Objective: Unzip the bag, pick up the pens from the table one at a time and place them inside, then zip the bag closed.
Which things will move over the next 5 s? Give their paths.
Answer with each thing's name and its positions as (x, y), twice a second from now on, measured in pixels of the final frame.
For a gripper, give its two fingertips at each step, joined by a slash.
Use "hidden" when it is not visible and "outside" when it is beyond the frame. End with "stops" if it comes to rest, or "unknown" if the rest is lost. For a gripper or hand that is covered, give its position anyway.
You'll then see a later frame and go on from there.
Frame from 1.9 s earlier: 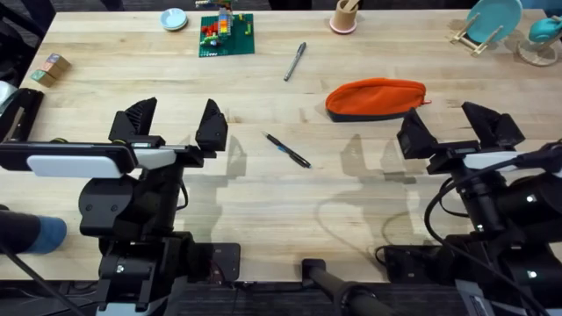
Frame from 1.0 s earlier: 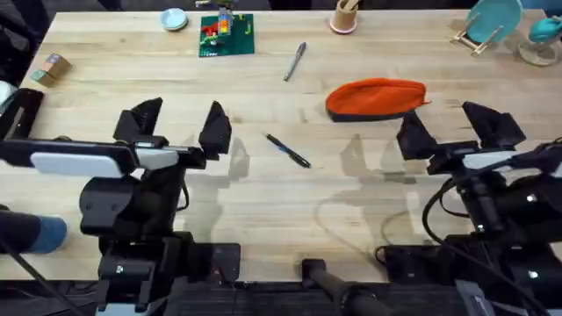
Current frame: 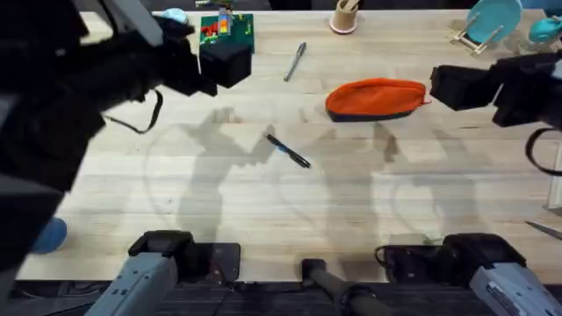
robot's left gripper: (194, 29)/(243, 44) (242, 14)/(281, 50) (276, 34)/(304, 76) (279, 32)/(306, 73) (302, 41)/(322, 79) (329, 56)/(344, 92) (334, 68)/(347, 101) (343, 77)/(354, 110) (345, 80)/(355, 111) (349, 93)/(349, 94) (349, 93)/(349, 93)
robot's right gripper: (439, 68)/(498, 61) (430, 82)/(483, 77) (424, 87)/(474, 79) stops

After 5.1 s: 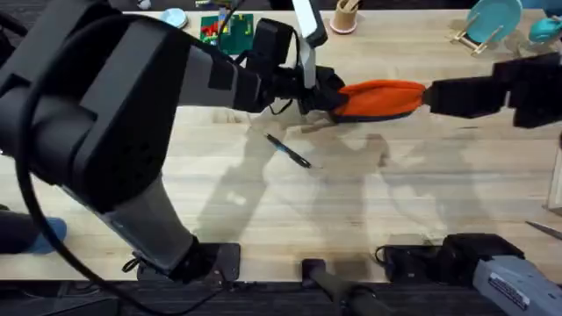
robot's right gripper: (427, 92)/(478, 83) (485, 60)/(549, 63) (497, 45)/(560, 50) (510, 52)/outside (516, 61)/outside (511, 69)/(543, 34) (488, 92)/(505, 62) (489, 84)/(508, 51) (483, 77)/(503, 41) (459, 87)/(472, 56) (434, 97)/(442, 69)

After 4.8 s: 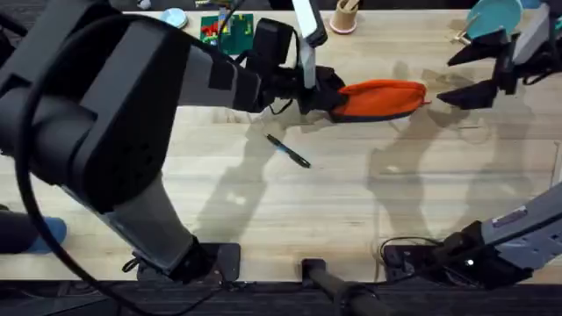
robot's right gripper: (441, 92)/(450, 62) (425, 105)/(430, 79) (416, 105)/(419, 84) (418, 95)/(418, 95) (418, 95)/(418, 95) (430, 80)/(430, 80) (426, 72)/(426, 72) (421, 70)/(421, 69) (419, 67)/(419, 67) (420, 62)/(420, 62) (395, 63)/(395, 63)

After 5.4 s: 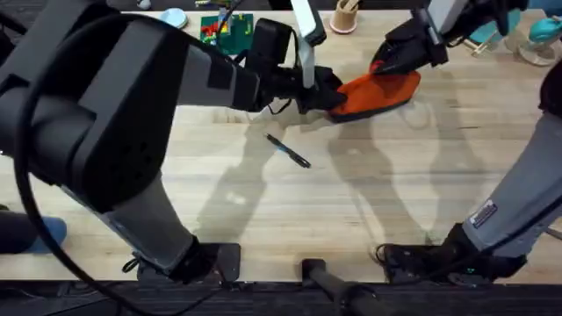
robot's left gripper: (347, 93)/(347, 93) (347, 93)/(347, 93) (347, 93)/(347, 94) (348, 94)/(348, 94) (347, 91)/(349, 97) (339, 80)/(353, 110) (318, 68)/(341, 100) (301, 73)/(331, 104) (292, 68)/(326, 103) stops
robot's right gripper: (373, 67)/(373, 67) (355, 73)/(355, 73) (349, 78)/(349, 76) (358, 88)/(343, 53) (376, 74)/(364, 33) (377, 73)/(365, 32) (382, 73)/(370, 32) (389, 75)/(377, 36) (405, 67)/(394, 23) (403, 42)/(403, 42) (410, 29)/(410, 29)

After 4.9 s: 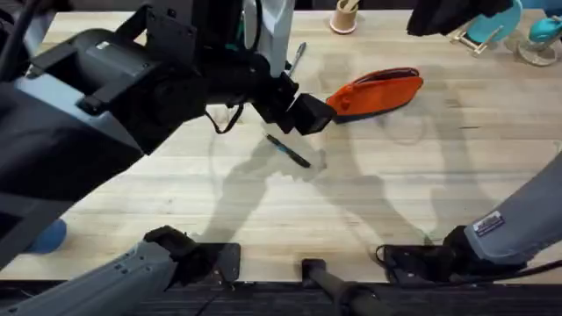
robot's right gripper: (410, 30)/(410, 30) (412, 33)/(412, 33) (403, 56)/(403, 56) (394, 69)/(394, 69) (387, 80)/(387, 80) (386, 86)/(385, 83) (390, 100)/(381, 72) (390, 99)/(381, 72) (390, 99)/(382, 72) (392, 95)/(384, 67) (404, 79)/(399, 44)

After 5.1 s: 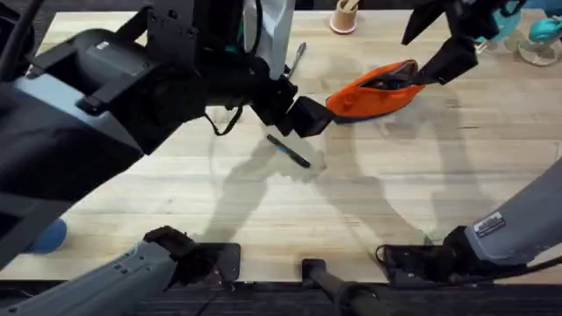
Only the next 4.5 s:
black pen with blue clip: (288, 151) (288, 151) (288, 151) (288, 151) (288, 151) (288, 151) (288, 151) (288, 151) (284, 154) (277, 159)
robot's left gripper: (291, 71)/(324, 105) (288, 70)/(322, 104) (271, 81)/(313, 100) (254, 97)/(299, 88) (250, 107)/(288, 79) (259, 128)/(292, 98) (265, 148)/(295, 121) (268, 161)/(297, 136) (265, 171)/(289, 148) (273, 167)/(281, 160)
robot's right gripper: (408, 79)/(403, 43) (401, 60)/(409, 31) (393, 49)/(407, 31) (393, 47)/(407, 31) (392, 47)/(407, 31) (391, 44)/(407, 30) stops

